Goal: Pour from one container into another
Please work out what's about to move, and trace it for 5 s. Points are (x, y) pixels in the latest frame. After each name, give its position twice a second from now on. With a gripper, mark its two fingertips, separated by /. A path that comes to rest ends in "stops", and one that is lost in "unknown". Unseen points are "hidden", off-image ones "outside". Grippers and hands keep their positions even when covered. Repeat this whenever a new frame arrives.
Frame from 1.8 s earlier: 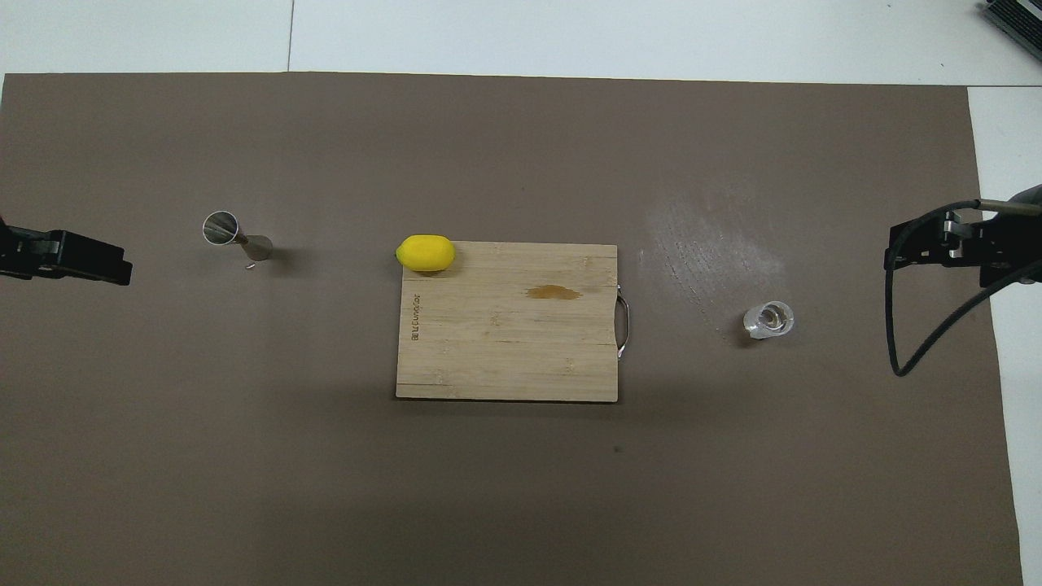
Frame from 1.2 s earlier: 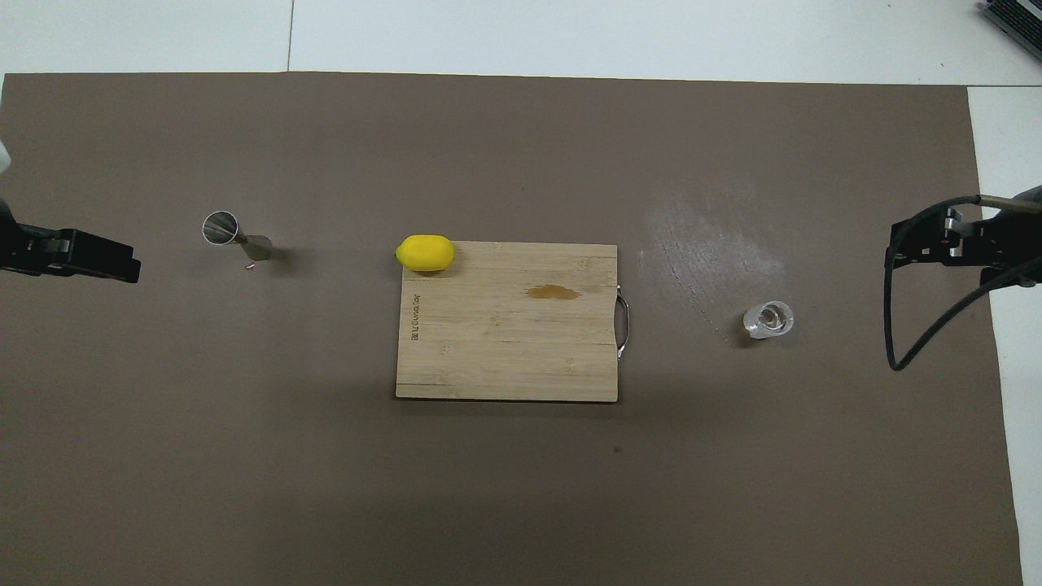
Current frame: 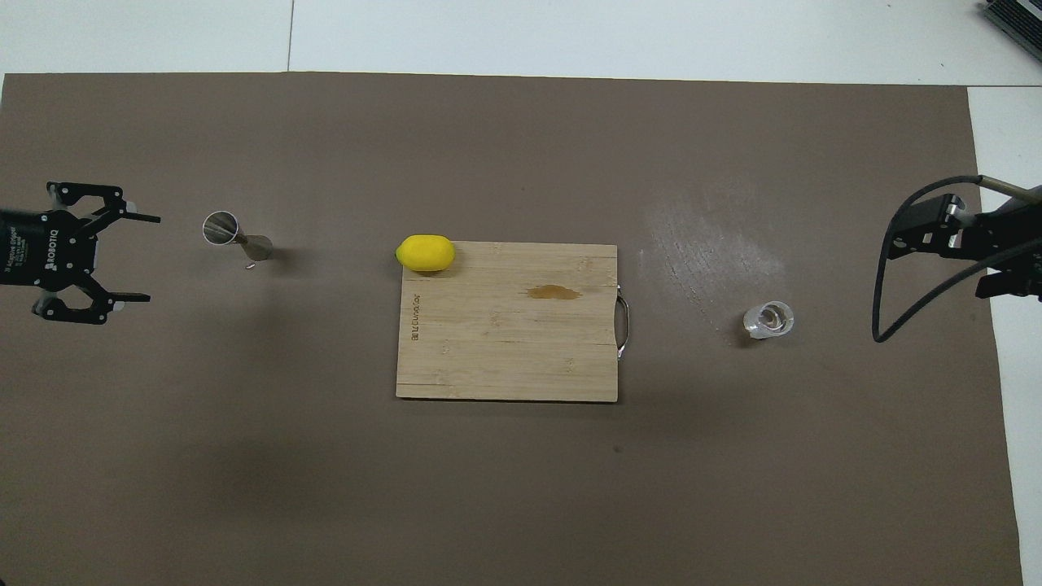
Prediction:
steel jigger: (236, 236) (236, 236) (236, 236) (236, 236) (236, 236) (236, 236) (236, 236) (236, 236) (236, 236) (290, 220) (367, 200)
robot's left gripper: (151, 216)/(144, 288) (149, 197)/(184, 248) (166, 220)/(204, 267) (184, 219)/(226, 262) (192, 204)/(239, 244) (197, 209)/(240, 244) (203, 209)/(239, 238) (206, 208)/(239, 234) (211, 209)/(236, 229) (261, 192)/(285, 214) (352, 171)/(377, 194)
robot's right gripper: (980, 286)/(895, 249) (936, 310)/(890, 239) (893, 332)/(873, 259) (866, 336)/(854, 272) (834, 332)/(825, 272) (804, 339)/(795, 284) (792, 352)/(782, 297) (781, 350)/(771, 295) (765, 346)/(755, 292) stops

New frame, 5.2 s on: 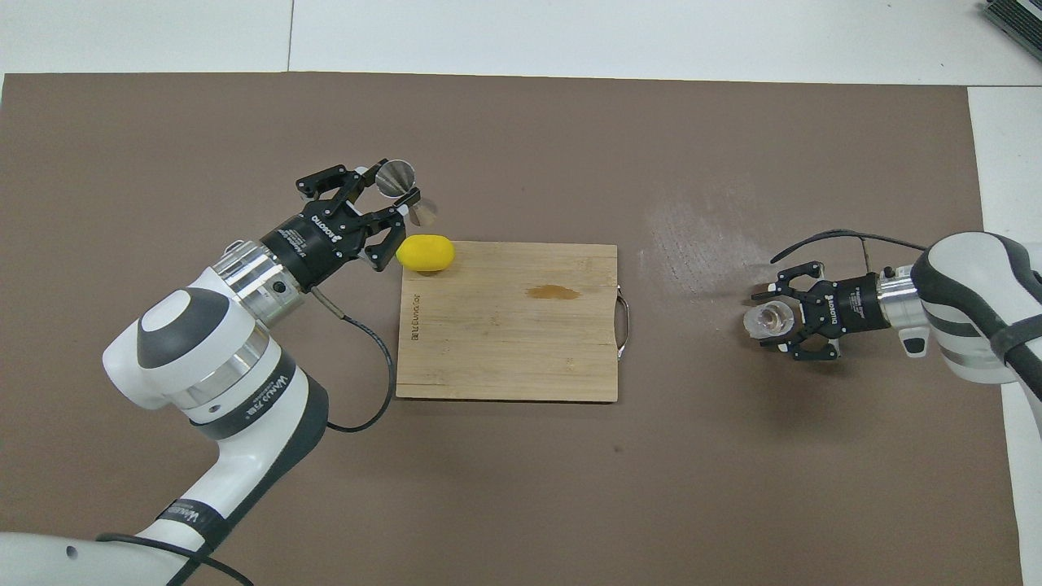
steel jigger: (402, 189) (512, 241) (554, 256) (558, 250) (578, 269) (575, 280) stops
clear shot glass: (768, 321) (768, 321) (776, 315) (786, 302) (770, 293) (753, 282) (738, 256) (701, 239) (653, 236) (621, 242) (611, 255)
robot's left gripper: (387, 159)/(413, 184) (502, 211)/(529, 238) (544, 223)/(568, 249) (549, 220)/(570, 247) (574, 242)/(593, 270) (569, 250)/(590, 283) (552, 246)/(585, 300) (528, 239)/(563, 297) (430, 175)/(465, 237) (339, 145)/(347, 213) (261, 162)/(233, 218)
robot's right gripper: (762, 341)/(754, 298) (759, 334)/(753, 305) (765, 333)/(760, 303) (774, 318)/(770, 287) (759, 311)/(755, 278) (742, 300)/(740, 267) (729, 273)/(730, 238) (688, 260)/(692, 225) (643, 250)/(648, 215) (613, 264)/(615, 229) (606, 274)/(606, 240)

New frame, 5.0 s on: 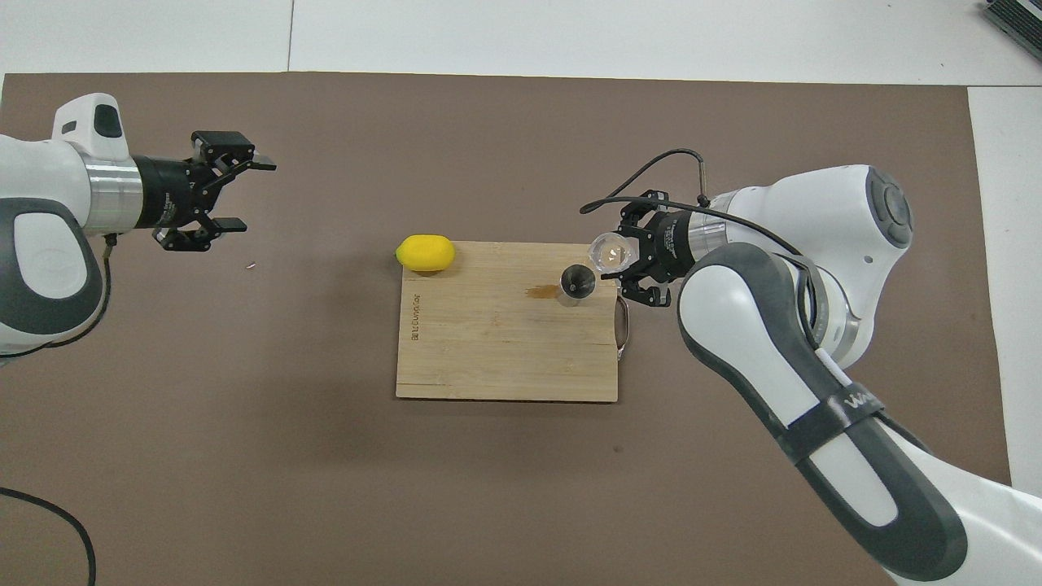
clear shot glass: (612, 254) (603, 267) (600, 278) (608, 273) (608, 270) (621, 262) (668, 263) (727, 280) (766, 295) stops
robot's left gripper: (268, 160)/(243, 217) (168, 205)/(112, 241) (89, 266)/outside (59, 274)/outside (80, 268)/outside (61, 273)/outside (69, 285)/outside stops
robot's right gripper: (607, 273)/(607, 239) (605, 284)/(600, 250) (610, 290)/(600, 257) (619, 282)/(608, 250) (616, 283)/(606, 250) (624, 279)/(618, 245) (657, 281)/(653, 248) (731, 295)/(727, 263) (758, 312)/(753, 282) (757, 314)/(752, 284) (765, 321)/(758, 281)

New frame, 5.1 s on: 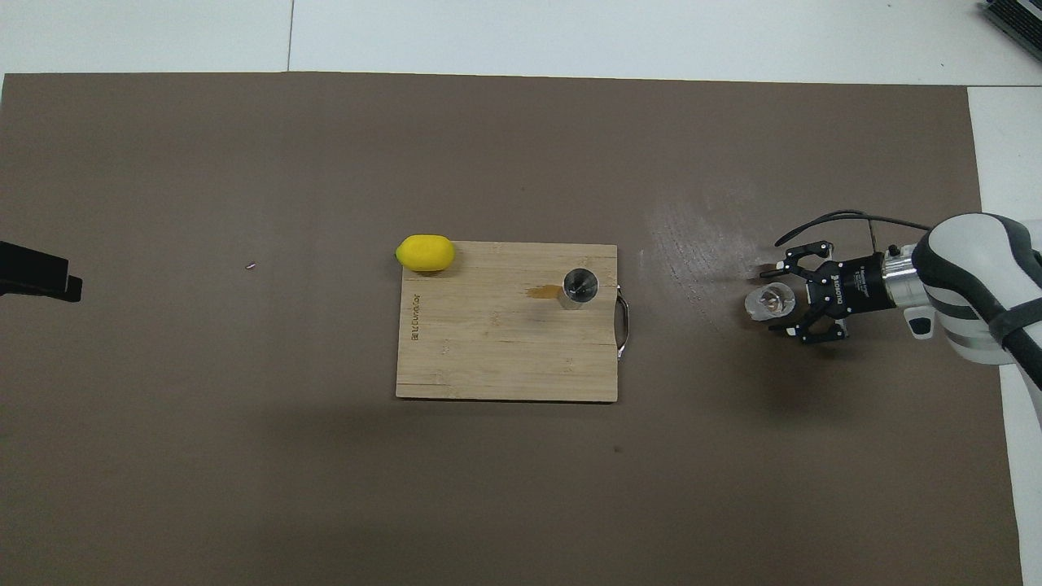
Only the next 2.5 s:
robot's right gripper: (771, 324)/(763, 277) (825, 325)/(812, 270) (824, 304)/(784, 257) (829, 287)/(767, 274) (925, 256)/(846, 247) (1004, 268)/(911, 254)

